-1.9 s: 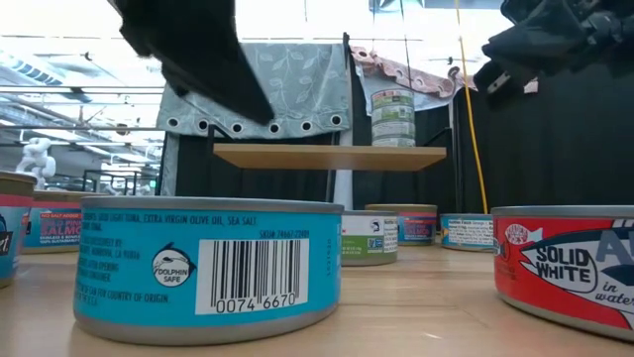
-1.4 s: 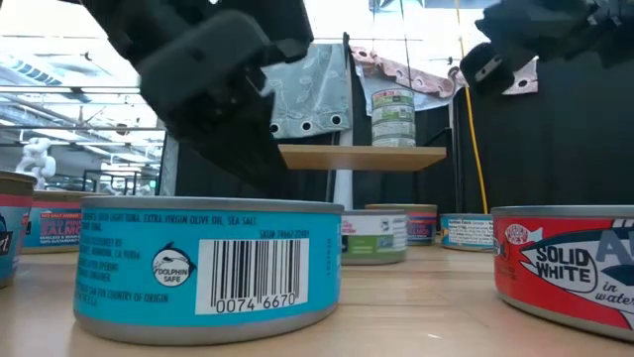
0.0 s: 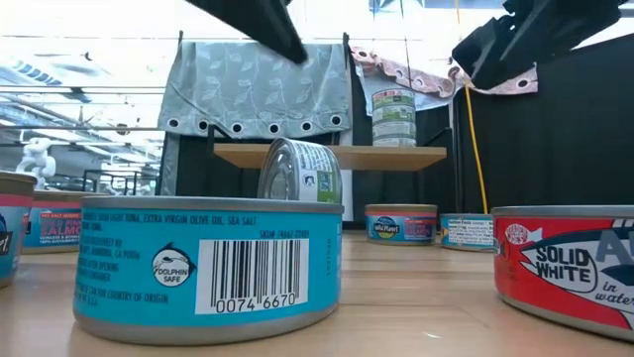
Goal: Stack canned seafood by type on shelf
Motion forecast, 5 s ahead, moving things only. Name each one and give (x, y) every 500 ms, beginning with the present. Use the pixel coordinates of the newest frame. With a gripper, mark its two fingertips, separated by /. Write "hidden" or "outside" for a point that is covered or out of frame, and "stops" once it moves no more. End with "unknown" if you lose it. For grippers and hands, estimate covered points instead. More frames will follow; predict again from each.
green and white tuna can: (300, 195) (300, 195) (313, 191) hidden hidden hidden hidden hidden hidden (310, 5) (366, 17)
robot's left gripper: (299, 67)/(277, 58) (320, 152)/(267, 169) (312, 185)/(284, 194) outside outside outside outside outside (335, 7)/outside outside outside
robot's right gripper: (501, 67)/(476, 83) (511, 84)/(485, 98) (476, 70)/(454, 82) outside outside outside outside outside outside outside outside

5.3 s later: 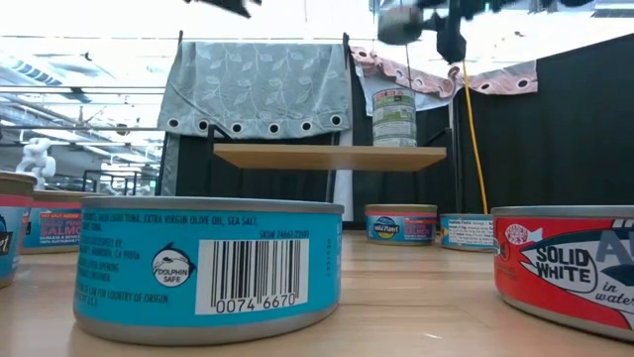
green and white tuna can: (400, 25) (393, 71) (397, 81) (394, 81) stops
robot's left gripper: (252, 24)/(263, 11) (256, 39)/(269, 28) (257, 40)/(269, 28) (257, 40)/(269, 28) (256, 40)/(269, 28) (257, 40)/(270, 27) (259, 38)/(271, 24) (260, 38)/(272, 22) (261, 38)/(272, 22) (261, 38)/(272, 21) (277, 40)/(287, 22)
robot's right gripper: (404, 26)/(406, 12) (397, 75)/(395, 62) (401, 86)/(399, 74) (398, 88)/(396, 71) (398, 79)/(397, 63) (404, 78)/(403, 66) (405, 79)/(407, 71) (407, 82)/(408, 73) (406, 81)/(408, 74) (407, 85)/(410, 77) (406, 69)/(412, 65)

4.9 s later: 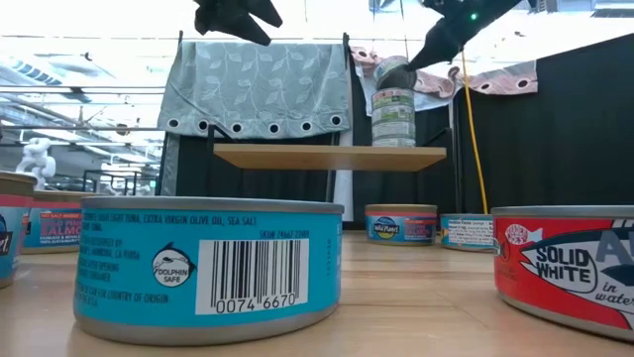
green and white tuna can: (395, 73) (390, 86) stops
teal and yellow tuna can: (478, 232) (478, 232) (478, 232) (478, 232) (478, 232) (478, 232) (478, 232) (477, 232) (476, 232) (477, 221) (487, 207)
robot's left gripper: (272, 43)/(283, 26) (279, 37)/(290, 18) (282, 39)/(296, 25) (298, 61)/(311, 47) (288, 34)/(294, 9) (225, 108)/(224, 99) (261, 109)/(263, 101) (289, 102)/(294, 93) (301, 93)/(307, 83) (304, 94)/(310, 83) (341, 57)/(346, 43)
robot's right gripper: (405, 70)/(411, 66) (402, 85)/(409, 81) (424, 51)/(431, 49) (461, 13)/(458, 34) (490, 95)/(484, 117) (518, 159)/(512, 181) (533, 192)/(522, 199) (529, 217)/(529, 217) (518, 195)/(518, 195) (523, 219)/(523, 219) (544, 234)/(544, 234)

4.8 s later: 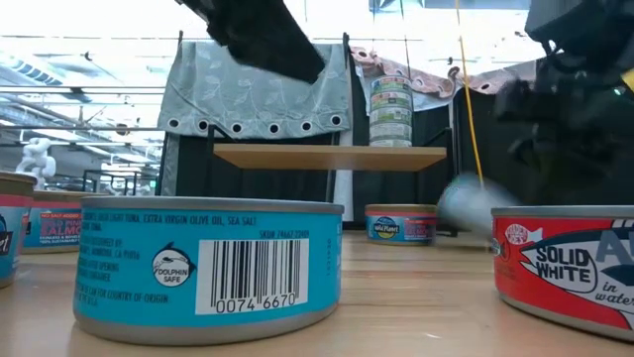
teal and yellow tuna can: (479, 207) (497, 206) (515, 205) (530, 204) (531, 205) (530, 208) (533, 211) (513, 182) (455, 115) (391, 58) (384, 48)
robot's left gripper: (318, 79)/(324, 68) (367, 38)/(367, 28) (362, 44)/(360, 36) (349, 40)/(346, 35) (348, 39)/(347, 36) (350, 51)/(352, 49) (350, 53)/(353, 51) (352, 59)/(359, 54) (369, 22)/(371, 3) (359, 35)/(372, 27) (360, 43)/(368, 43)
robot's right gripper: (535, 226)/(535, 226) (548, 230)/(548, 230) (571, 146)/(573, 153) (549, 146)/(582, 176) (506, 185)/(543, 207) (536, 180)/(546, 182) (532, 209)/(543, 199) (532, 205)/(534, 200) (440, 98)/(438, 96) (388, 52)/(387, 51) (380, 43)/(379, 42)

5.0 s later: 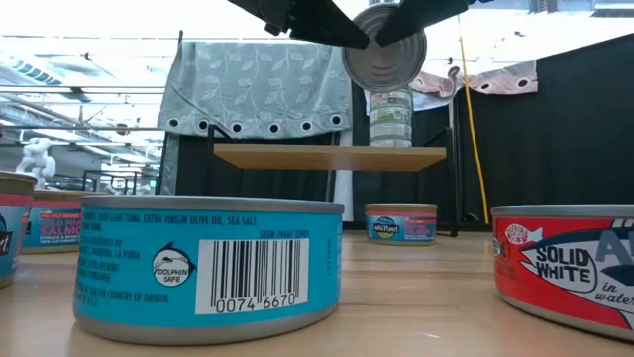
teal and yellow tuna can: (384, 48) (369, 36) (346, 47) (338, 111) (338, 132) (343, 131) (342, 134) (342, 140) stops
robot's left gripper: (360, 43)/(368, 43) (350, 18)/(353, 27) (328, 21)/(332, 33) (332, 98)/(331, 111) (335, 121)/(331, 135) (338, 109)/(337, 131) (338, 118)/(338, 138) (335, 126)/(338, 142) (326, 122)/(331, 135) (308, 134)/(311, 144) (319, 140)/(319, 141)
robot's right gripper: (380, 43)/(379, 42) (396, 18)/(397, 18) outside stops

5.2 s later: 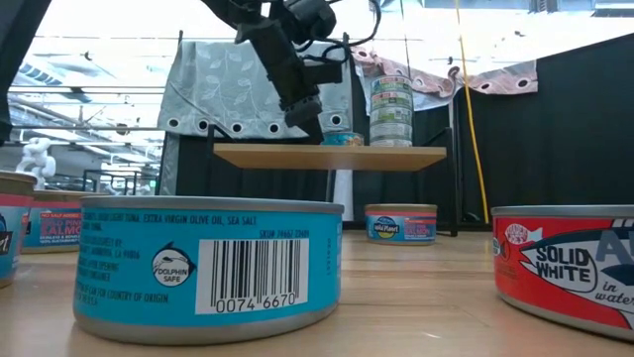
robot's left gripper: (322, 140)/(322, 140) (323, 139)/(323, 139) (327, 136)/(327, 136) (326, 148)/(326, 148) (318, 142)/(318, 143) (288, 54)/(288, 54) (144, 157)/(143, 157) (136, 200)/(136, 200) (133, 214)/(133, 214) (108, 224)/(108, 224) (122, 133)/(122, 133)
robot's right gripper: outside outside outside outside outside outside/(481, 6) outside/(438, 7) stops

